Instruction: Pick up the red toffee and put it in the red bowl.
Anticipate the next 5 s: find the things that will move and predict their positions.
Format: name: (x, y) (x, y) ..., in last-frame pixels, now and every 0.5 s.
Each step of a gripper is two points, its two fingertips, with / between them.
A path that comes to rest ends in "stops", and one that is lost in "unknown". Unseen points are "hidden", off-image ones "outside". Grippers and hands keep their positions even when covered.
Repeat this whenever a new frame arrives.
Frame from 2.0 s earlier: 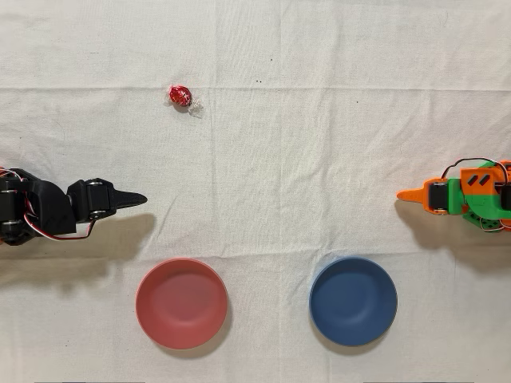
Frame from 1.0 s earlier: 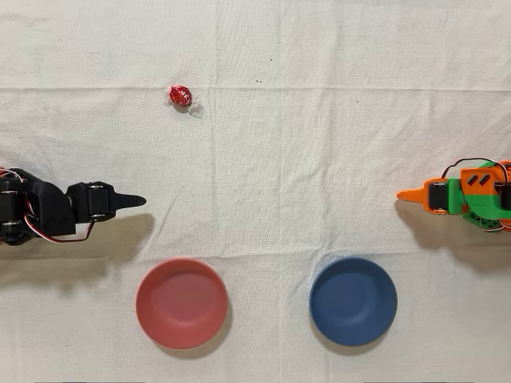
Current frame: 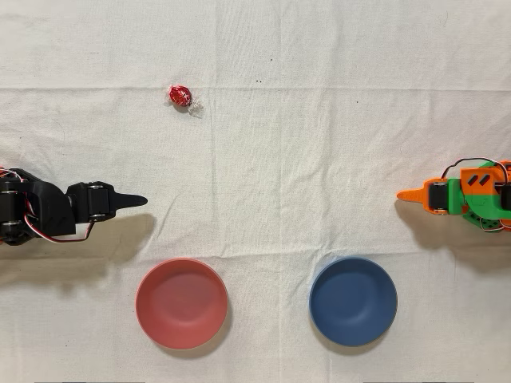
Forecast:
gripper: (143, 201)/(144, 201) (145, 199)/(145, 199) (152, 189)/(152, 189) (151, 145)/(151, 145) (140, 109)/(140, 109) (142, 91)/(142, 91) (158, 78)/(158, 78) (171, 72)/(172, 70) (170, 78)/(177, 49) (166, 91)/(174, 60) (174, 103)/(180, 73)

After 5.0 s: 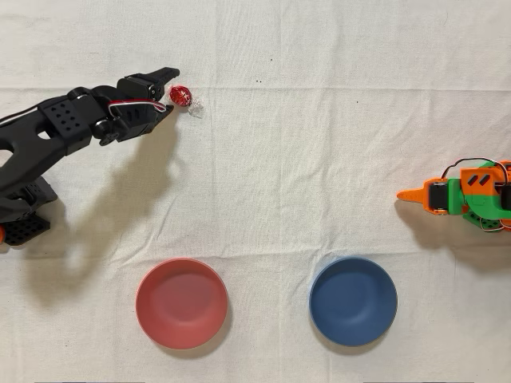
red wrapped toffee: (182, 97) (182, 97) (182, 97) (183, 97) (184, 97) (184, 97) (181, 101) (172, 106) (174, 131) (187, 167) (190, 225)
gripper: (174, 103)/(180, 73) (176, 107)/(182, 78) (177, 109)/(182, 80) (184, 109)/(189, 80) (186, 108)/(191, 81) (181, 111)/(187, 84) (180, 110)/(183, 98) (174, 113)/(177, 101) (170, 120)/(173, 108) (191, 166)/(197, 156) (196, 226)/(204, 217)

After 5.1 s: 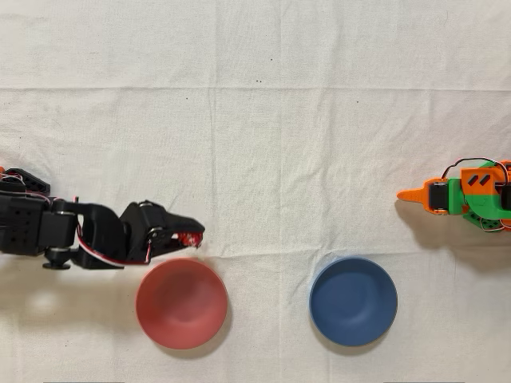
red wrapped toffee: (190, 238) (188, 284) (188, 316) (184, 328) (189, 295) (193, 284) stops
gripper: (194, 239)/(202, 231) (192, 285)/(201, 279) (189, 319)/(199, 314) (186, 330)/(196, 326) (187, 327)/(209, 318) (186, 326)/(213, 317) (194, 310)/(208, 306) (172, 248)/(172, 248) (148, 223)/(148, 223) (154, 216)/(154, 216) (145, 199)/(145, 199)

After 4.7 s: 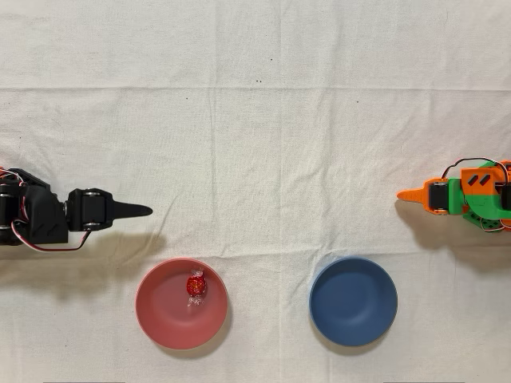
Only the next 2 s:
gripper: (152, 210)/(152, 210) (139, 199)/(139, 199) stops

